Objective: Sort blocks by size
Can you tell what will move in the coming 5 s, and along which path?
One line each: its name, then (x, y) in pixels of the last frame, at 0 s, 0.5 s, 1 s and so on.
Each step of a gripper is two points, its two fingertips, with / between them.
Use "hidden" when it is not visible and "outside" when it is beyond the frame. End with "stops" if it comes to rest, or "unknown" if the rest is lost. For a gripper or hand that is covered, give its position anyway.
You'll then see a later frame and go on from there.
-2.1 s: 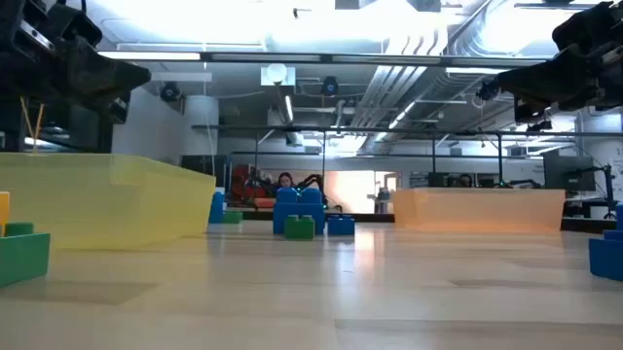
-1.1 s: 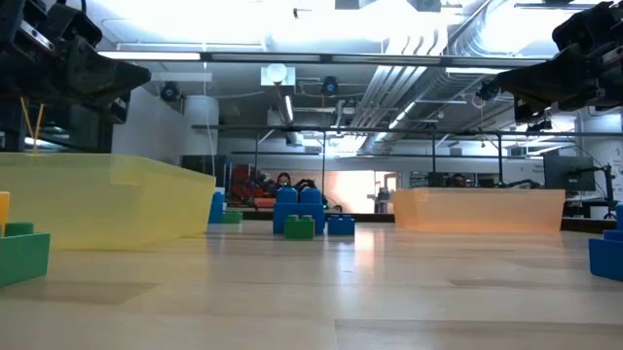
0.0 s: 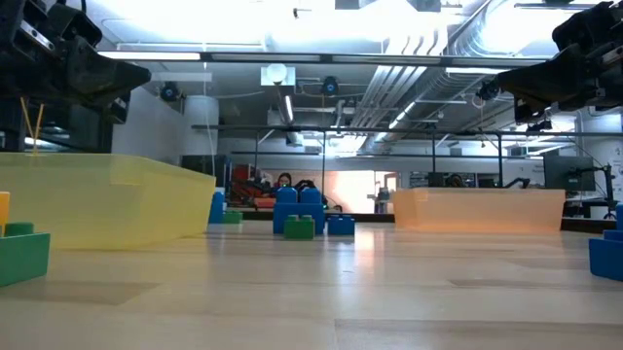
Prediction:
robot's right gripper: (495, 84)/(495, 84) (495, 84)/(495, 84) (495, 84)/(495, 84) (495, 84)/(495, 84) (495, 84)/(495, 84) (495, 45)/(495, 45) outside (566, 49)/(582, 87) (595, 100)/outside outside (621, 179)/outside

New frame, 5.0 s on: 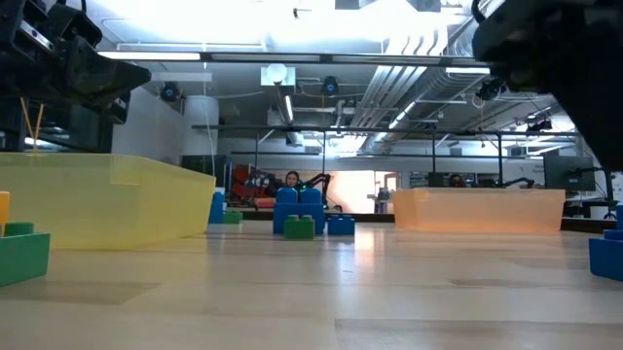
large blue block: (621, 224) (621, 224) hidden hidden (469, 107) (463, 136) (471, 184) (491, 210) (512, 221) stops
robot's right gripper: (621, 179)/outside (608, 227)/outside outside (612, 168)/outside (456, 72)/(472, 75) (447, 140)/(459, 138) (443, 150)/(461, 148) (428, 94)/(444, 105) outside/(588, 47) outside/(607, 191) outside/(593, 250)

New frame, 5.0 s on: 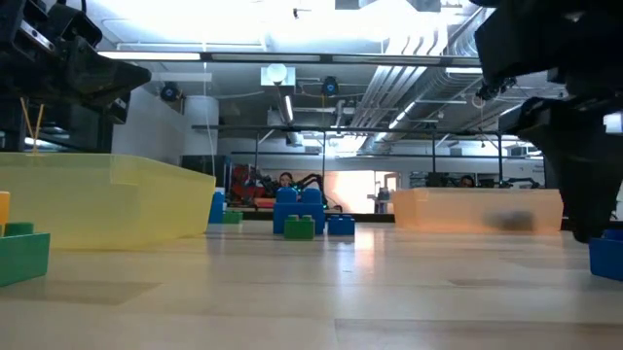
small blue block: (609, 256) (609, 256) (476, 133) hidden hidden hidden hidden hidden hidden hidden hidden
robot's right gripper: outside/(593, 250) outside/(605, 278) (446, 120)/(451, 115) (464, 139)/(488, 138) (419, 100)/(453, 116) (415, 145)/(452, 154) (414, 207)/(445, 212) (411, 219)/(442, 223) (422, 221)/(451, 221) (430, 221)/(454, 222) (423, 220)/(454, 221)

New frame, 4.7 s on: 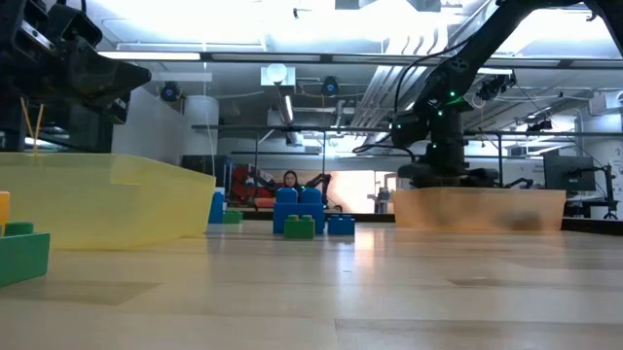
small blue block: hidden hidden hidden (418, 178) (322, 149) (180, 123) (111, 184) (99, 227) stops
robot's right gripper: (434, 222)/(464, 222) (426, 221)/(456, 221) (434, 229)/(459, 230) (438, 210)/(450, 208) (313, 142)/(324, 150) (165, 116)/(179, 136) (115, 104)/(153, 135) (303, 112)/(309, 128) (342, 165)/(338, 164) (338, 213)/(327, 210) (341, 234)/(335, 226)

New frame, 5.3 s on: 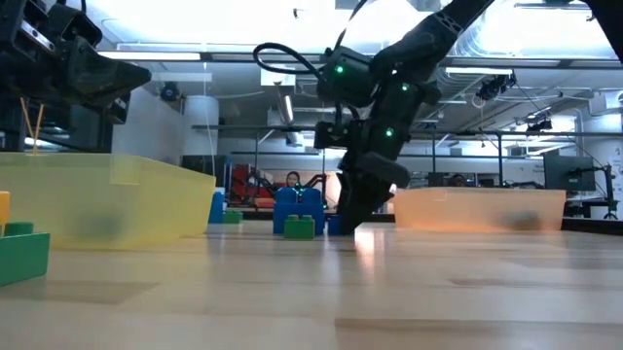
small blue block: (341, 226) (276, 163) (225, 114) hidden hidden hidden hidden hidden hidden hidden hidden
large blue block: (298, 212) (298, 212) (298, 212) (298, 212) (298, 212) (298, 212) (295, 206) (307, 174) (406, 145) (472, 189) (477, 209)
robot's right gripper: (341, 237)/(336, 229) (321, 144)/(322, 146) (177, 104)/(186, 115) (138, 120)/(159, 141) (270, 136)/(273, 150) (277, 185)/(280, 187) (280, 215)/(284, 212) (270, 157)/(273, 158) (416, 151)/(422, 150) (445, 170)/(463, 171) (442, 116)/(459, 127)

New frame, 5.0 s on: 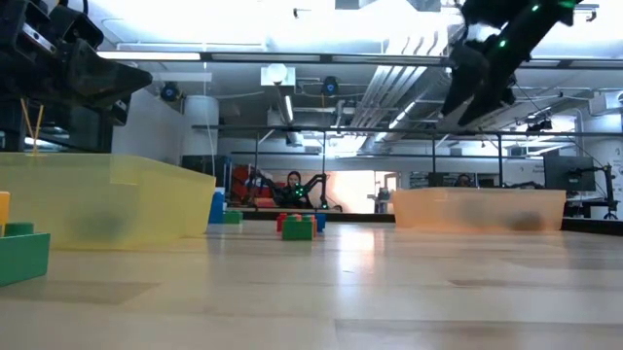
large blue block: (213, 208) (213, 208) (213, 208) (213, 208) (216, 199) (220, 188) (259, 179) (352, 171) (445, 163) (444, 183) (452, 213)
robot's right gripper: (442, 116)/(459, 127) (363, 77)/(374, 102) (236, 102)/(256, 125) (199, 165)/(219, 174) (204, 192)/(223, 194) (199, 198)/(205, 197) (241, 136)/(247, 138) (342, 140)/(347, 140) (434, 156)/(443, 156) (432, 178)/(442, 178) (418, 162)/(434, 165)

